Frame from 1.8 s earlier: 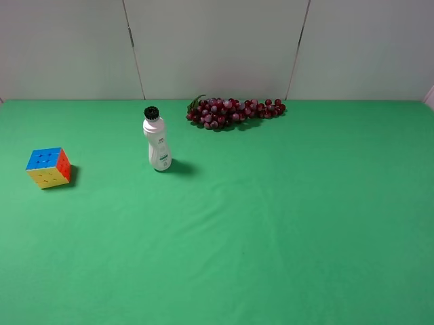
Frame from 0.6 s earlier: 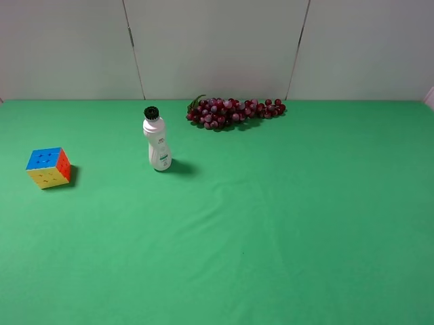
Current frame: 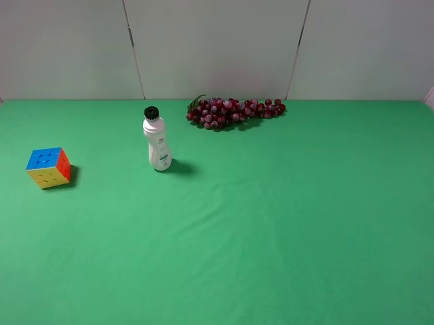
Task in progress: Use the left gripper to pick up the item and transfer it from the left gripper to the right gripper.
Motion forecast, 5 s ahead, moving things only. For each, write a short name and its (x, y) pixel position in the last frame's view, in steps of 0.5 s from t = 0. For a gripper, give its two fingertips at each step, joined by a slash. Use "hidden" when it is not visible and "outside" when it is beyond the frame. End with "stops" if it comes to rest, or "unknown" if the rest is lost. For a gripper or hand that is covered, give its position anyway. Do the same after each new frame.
Rubik's cube: (49, 167) (49, 167) (49, 167) (49, 167) (49, 167) (49, 167) (49, 167) (49, 167) (47, 163) (43, 153) (33, 132)
left gripper: outside outside (24, 128)/(0, 136) (39, 139)/(0, 148) (55, 153)/(4, 162) (68, 163)/(10, 173) (69, 167)/(20, 175) (71, 170)/(31, 177) (69, 166)/(30, 172) (65, 155)/(25, 161) (58, 132)/(13, 138)

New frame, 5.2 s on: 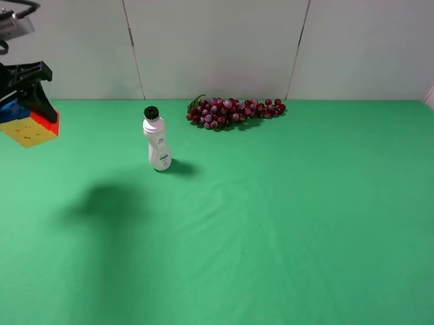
Rubik's cube: (28, 122) (63, 110) (112, 89) (161, 92) (196, 101) (202, 111) (205, 118) (213, 111) (215, 109) stops
left gripper: (54, 121)/(7, 127) (89, 110)/(42, 116) (138, 89)/(90, 95) (186, 87)/(141, 99) (219, 93)/(176, 111) (224, 102)/(181, 120) (228, 109)/(184, 127) (234, 102)/(192, 121) stops
right gripper: outside outside outside outside outside outside (365, 118)/(421, 86) (290, 131)/(340, 88) (245, 140)/(294, 91) (229, 135)/(281, 85) (203, 136)/(252, 87)

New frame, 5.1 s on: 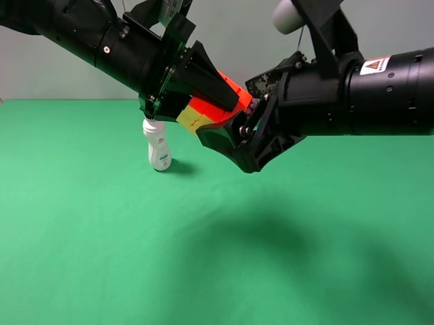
Rubik's cube: (215, 108) (215, 108) (215, 108) (215, 104) (214, 98) (215, 97) (216, 92) stops
left gripper: (235, 104)/(194, 119) (235, 105)/(194, 119) (235, 105)/(194, 119) (236, 102)/(195, 117) (237, 97)/(196, 114) (238, 98)/(196, 114) (239, 98)/(197, 116) (240, 93)/(196, 115) (242, 85)/(194, 115) (245, 80)/(195, 115) (220, 62)/(175, 100)
right gripper: (198, 137)/(247, 88) (188, 139)/(234, 91) (187, 141)/(231, 93) (190, 137)/(228, 95) (195, 131)/(223, 99) (196, 130)/(223, 98) (197, 127)/(224, 94) stops

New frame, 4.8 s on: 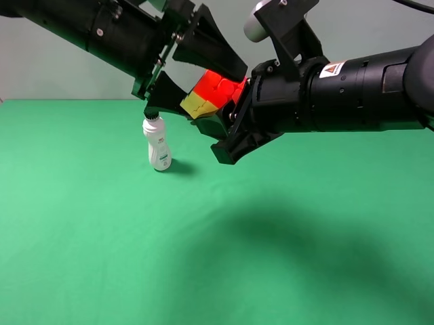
Rubik's cube: (216, 91) (216, 91) (215, 93) (214, 97) (215, 97) (214, 101) (214, 109) (233, 125) (286, 140) (314, 155) (318, 165)
left gripper: (244, 74)/(193, 110) (168, 35)/(137, 78) (84, 18)/(50, 49) (43, 41)/(0, 70) outside outside outside outside outside outside outside
right gripper: (197, 126)/(224, 93) (197, 126)/(224, 93) (196, 129)/(224, 96) (196, 133)/(223, 100) (196, 133)/(223, 100) (195, 137)/(223, 103) (197, 144)/(223, 111) (218, 158)/(242, 126) (273, 168)/(295, 139) (301, 175)/(323, 149) (304, 182)/(325, 157)

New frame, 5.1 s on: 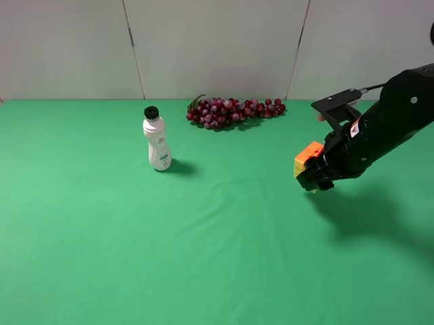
Rubik's cube: (314, 167) (306, 174) (304, 177) (306, 182) stops
right gripper: (299, 183)/(321, 159) (290, 188)/(313, 166) (288, 192)/(311, 169) (288, 198)/(324, 164) (289, 193)/(327, 160) (318, 172)/(358, 140) (383, 172)/(428, 139) outside outside outside outside

